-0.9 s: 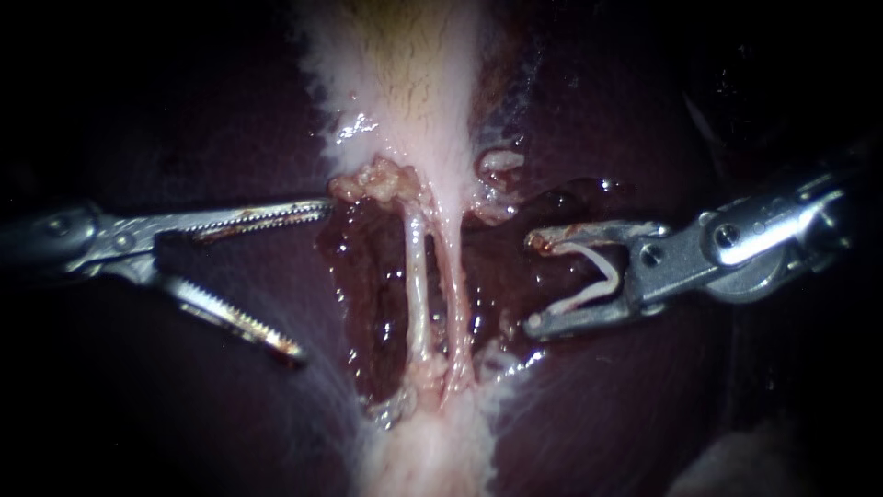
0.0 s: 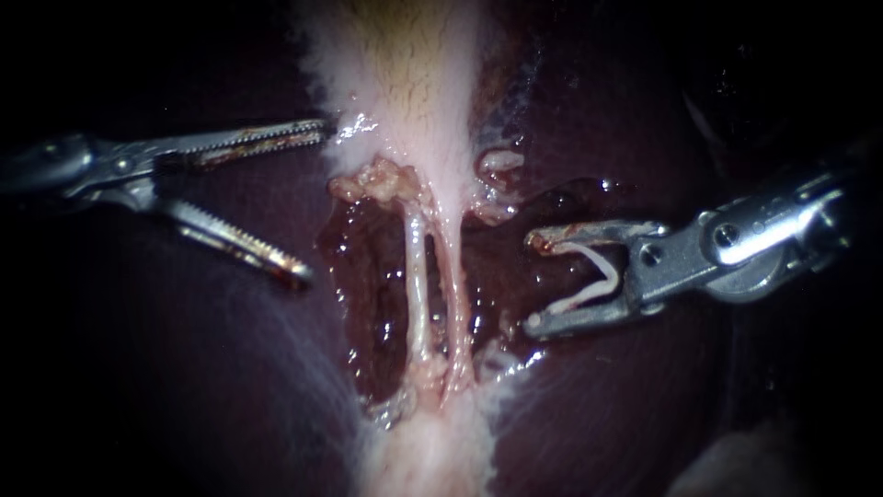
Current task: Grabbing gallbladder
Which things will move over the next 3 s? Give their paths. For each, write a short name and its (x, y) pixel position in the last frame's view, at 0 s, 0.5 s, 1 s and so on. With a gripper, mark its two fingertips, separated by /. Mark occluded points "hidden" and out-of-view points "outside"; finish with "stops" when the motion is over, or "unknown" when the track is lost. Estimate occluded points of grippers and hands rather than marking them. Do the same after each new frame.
gallbladder: (404, 91) (404, 91) (404, 94) (402, 92) (393, 90) (378, 89) (370, 88)
left gripper: (326, 130)/(312, 280) (392, 119)/(379, 232) (389, 142)/(385, 228) (379, 155)/(381, 191) (358, 161)/(362, 178) (328, 162)/(332, 181) (310, 163)/(315, 182)

